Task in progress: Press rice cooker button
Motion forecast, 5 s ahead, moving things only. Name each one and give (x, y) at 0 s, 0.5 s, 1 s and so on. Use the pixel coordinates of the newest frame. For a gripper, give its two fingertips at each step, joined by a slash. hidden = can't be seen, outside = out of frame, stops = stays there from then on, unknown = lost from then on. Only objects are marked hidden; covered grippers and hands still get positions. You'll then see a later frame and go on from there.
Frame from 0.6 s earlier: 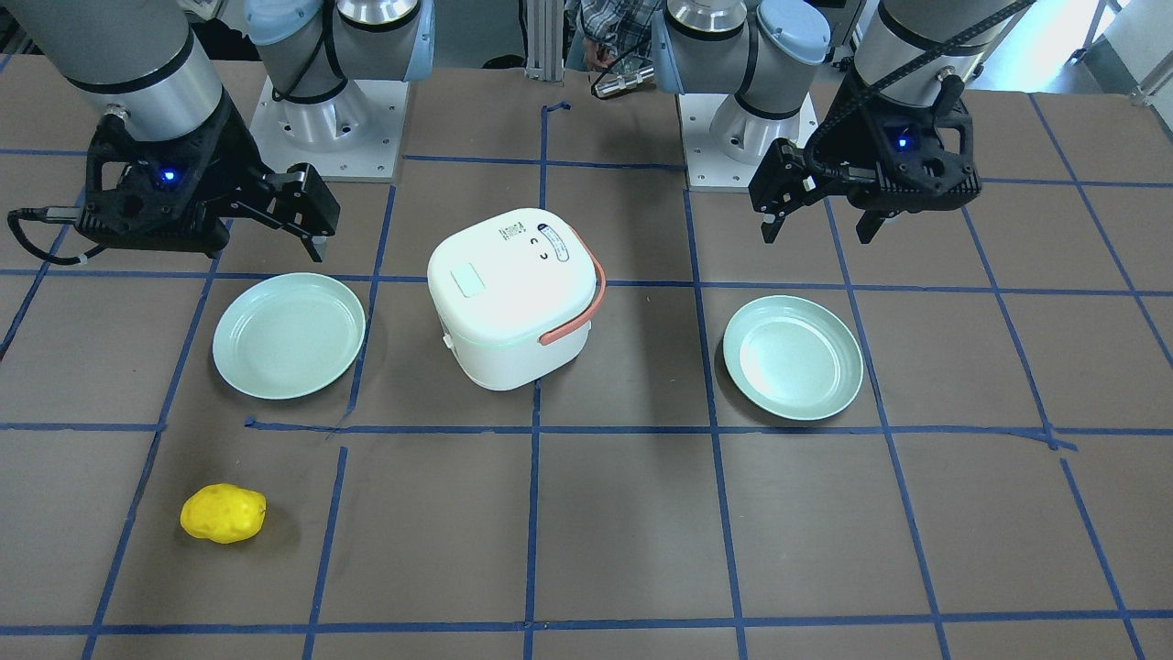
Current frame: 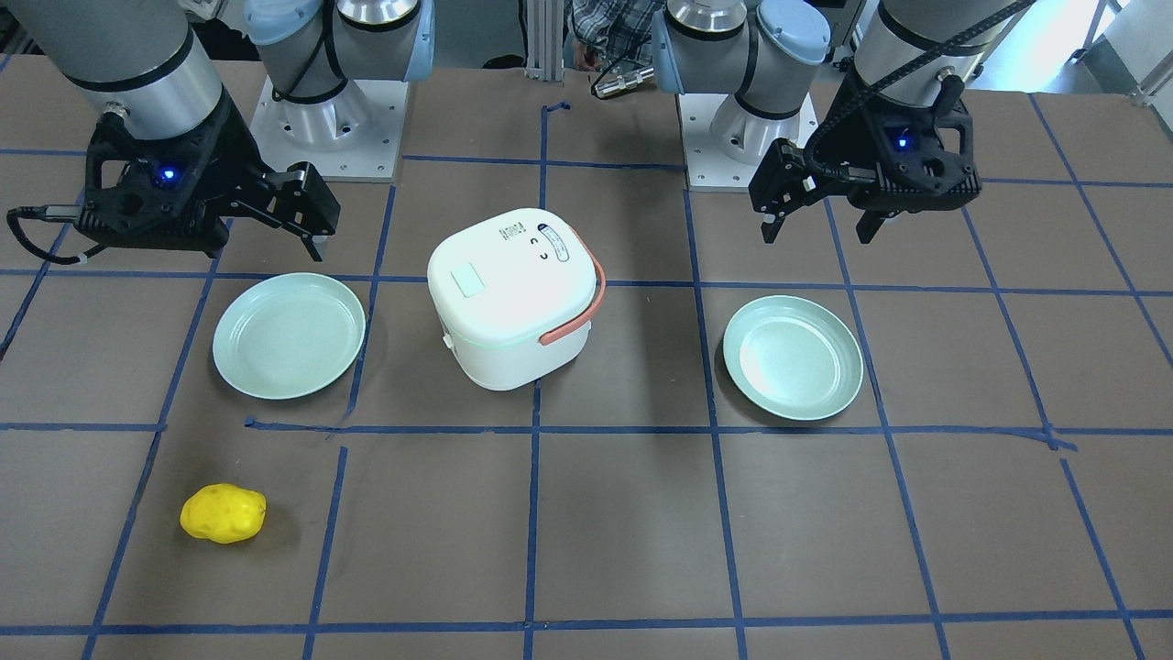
robot's right gripper: (316, 254)/(220, 249) (313, 256)/(217, 251) (308, 258)/(211, 251) (301, 260)/(206, 252) (311, 258)/(260, 256) (360, 254)/(360, 254) (432, 265)/(432, 265) (456, 271)/(456, 271) (458, 277)/(458, 277) stops

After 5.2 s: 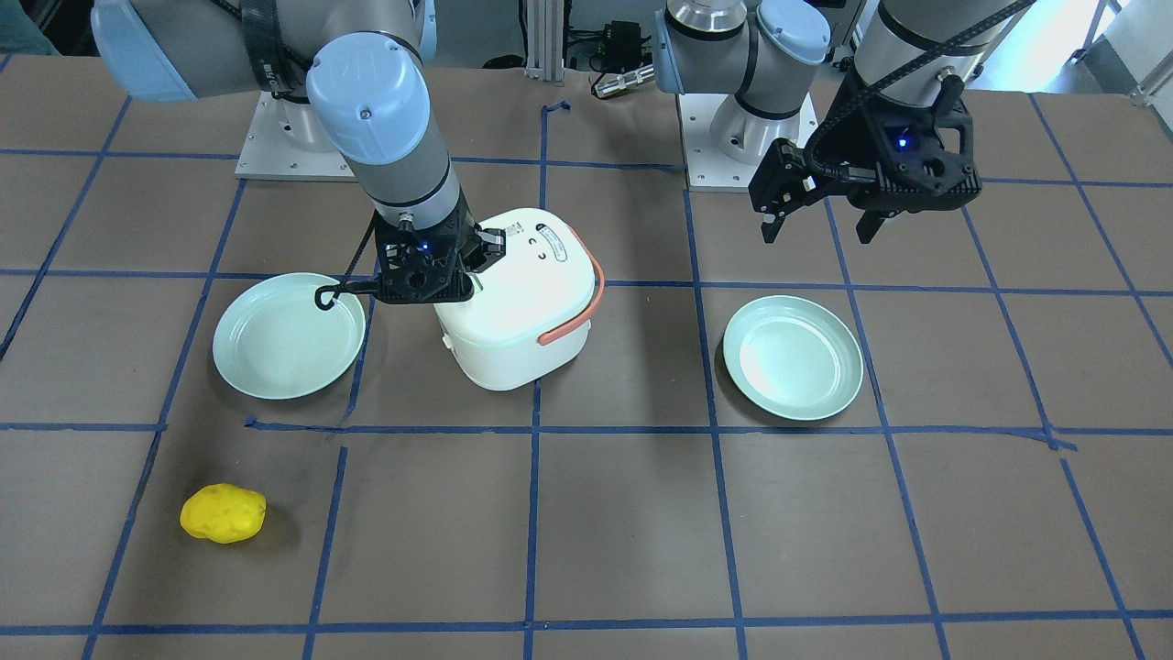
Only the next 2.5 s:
robot's right gripper: (459, 282)/(459, 282) (458, 283)/(457, 283) (458, 273)/(384, 269) (352, 294)/(260, 277) (277, 280)/(185, 255) (272, 274)/(180, 248)

